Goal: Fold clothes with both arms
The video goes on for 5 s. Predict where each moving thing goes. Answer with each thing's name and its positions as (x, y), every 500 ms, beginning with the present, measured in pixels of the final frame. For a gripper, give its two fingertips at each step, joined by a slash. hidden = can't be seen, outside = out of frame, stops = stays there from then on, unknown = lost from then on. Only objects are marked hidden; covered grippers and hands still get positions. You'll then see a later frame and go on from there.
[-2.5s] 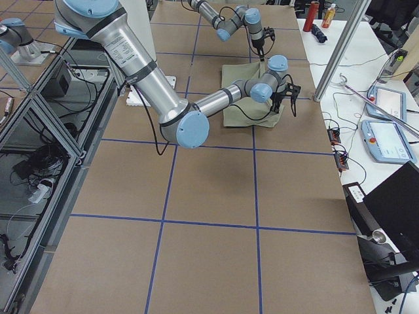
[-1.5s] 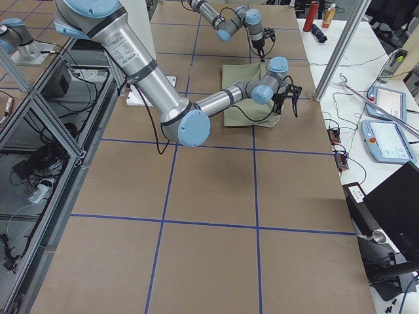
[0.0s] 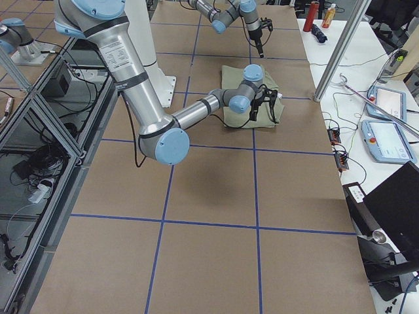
olive green shirt: (251, 97) (251, 97) (251, 97) (251, 97) (251, 97) (243, 101) (229, 107) (214, 112) (199, 115) (196, 116) (196, 116)
robot's left gripper: (259, 51)/(261, 58) (253, 44)/(255, 51) (252, 44)/(254, 51) (252, 44)/(254, 51) (252, 44)/(254, 51) (252, 44)/(254, 51) (252, 44)/(253, 51) (251, 45)/(253, 52) (249, 46)/(250, 53) (223, 64)/(225, 70) (204, 74)/(208, 81)
robot's right gripper: (260, 106)/(256, 120) (238, 116)/(235, 129) (230, 117)/(227, 130) (228, 122)/(226, 128) (226, 124)/(226, 124) (217, 123)/(217, 123) (191, 123)/(191, 123) (152, 120)/(152, 120) (147, 109)/(144, 117) (186, 94)/(180, 109) (206, 88)/(200, 104)

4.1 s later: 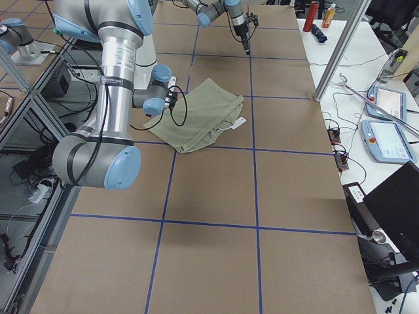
olive green shirt: (196, 116) (196, 116) (196, 116) (196, 116) (196, 116) (197, 116) (210, 111) (224, 107) (235, 103) (244, 99) (244, 99)
robot's left gripper: (246, 49)/(247, 55) (217, 67)/(219, 74) (203, 76)/(208, 82) (204, 78)/(208, 84) (205, 81)/(207, 84) (209, 81)/(210, 81) (228, 78)/(228, 78) (251, 74)/(251, 74) (269, 75)/(269, 76) (280, 80)/(280, 81) (281, 78)/(282, 82)
robot's right gripper: (153, 105)/(150, 115) (193, 93)/(187, 109) (208, 88)/(202, 104) (210, 87)/(204, 103) (210, 88)/(205, 104) (212, 89)/(206, 105) (214, 90)/(207, 106) (215, 92)/(209, 108) (216, 93)/(209, 109) stops

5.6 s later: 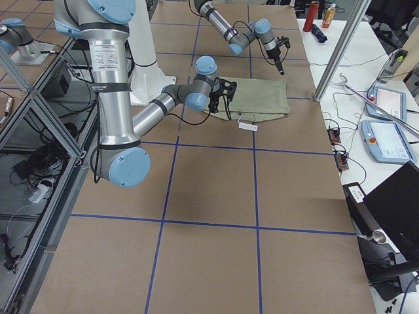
robot's left gripper: (277, 66)/(279, 73) (260, 49)/(261, 56) (244, 42)/(244, 48) (240, 43)/(239, 49) (237, 46)/(236, 53) (236, 47)/(236, 53) (236, 47)/(236, 53) (235, 49)/(234, 55) stops
robot's right gripper: (223, 97)/(218, 112) (226, 96)/(225, 109) (221, 97)/(222, 108) (211, 100)/(213, 110) (208, 104)/(210, 113) (206, 104)/(208, 113) (205, 106)/(207, 115) (203, 108)/(206, 117) (204, 110)/(206, 119) (205, 114)/(207, 123) (212, 106)/(214, 115)

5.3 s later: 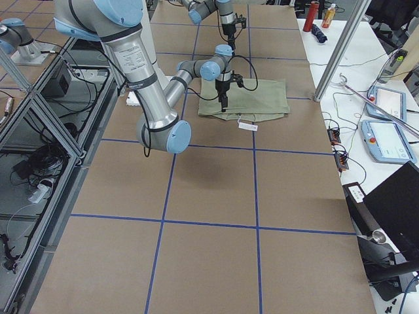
robot's left gripper: (233, 50)/(233, 56) (234, 50)/(233, 56) (234, 50)/(233, 56) (234, 50)/(233, 57) (234, 51)/(233, 57) (234, 51)/(233, 57) (234, 50)/(233, 56) (234, 47)/(233, 52) (236, 44)/(235, 49) stops
robot's right gripper: (220, 103)/(223, 112) (232, 106)/(235, 115) (234, 109)/(237, 118) (234, 110)/(237, 119) (234, 111)/(238, 121) (238, 119)/(242, 129) (243, 117)/(247, 127) (253, 107)/(257, 116) (262, 106)/(267, 116) (263, 108)/(268, 117) (264, 110)/(269, 119)

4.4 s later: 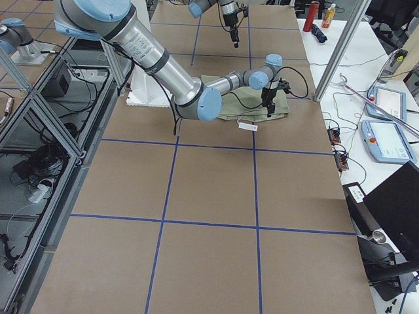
robot's left gripper: (237, 43)/(236, 48) (237, 43)/(236, 48) (237, 43)/(237, 48) (237, 43)/(236, 48) (235, 44)/(235, 49) (223, 52)/(224, 54) (203, 66)/(206, 71) (203, 74)/(206, 80) (204, 75)/(207, 81) (204, 77)/(206, 82) (205, 79)/(205, 80)
robot's right gripper: (263, 107)/(268, 117) (264, 110)/(269, 119) (267, 113)/(273, 123) (270, 117)/(276, 127) (267, 106)/(272, 117) (252, 100)/(255, 113) (229, 100)/(229, 113) (224, 100)/(224, 114) stops

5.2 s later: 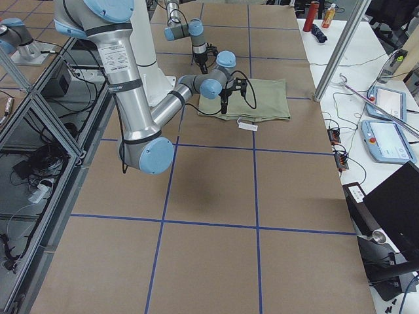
olive green shirt: (245, 99) (244, 99) (243, 99) (243, 99) (243, 98) (242, 98) (242, 98) (242, 98) (240, 97) (233, 95) (228, 94)
robot's left gripper: (205, 79)/(205, 80) (203, 80)/(203, 80) (202, 79)/(202, 79) (200, 76)/(200, 77) (200, 76)/(200, 77) (200, 76)/(200, 77) (200, 76)/(200, 77) (200, 76)/(200, 77) (200, 76)/(200, 76) (192, 72)/(192, 73) (183, 67)/(183, 67)
robot's right gripper: (224, 100)/(224, 113) (218, 97)/(217, 110) (209, 94)/(203, 106) (203, 98)/(195, 108) (202, 105)/(194, 114) (201, 106)/(194, 115) (201, 105)/(194, 114) (198, 108)/(197, 110) (199, 106)/(198, 107) (195, 99)/(195, 100) (186, 90)/(185, 91)

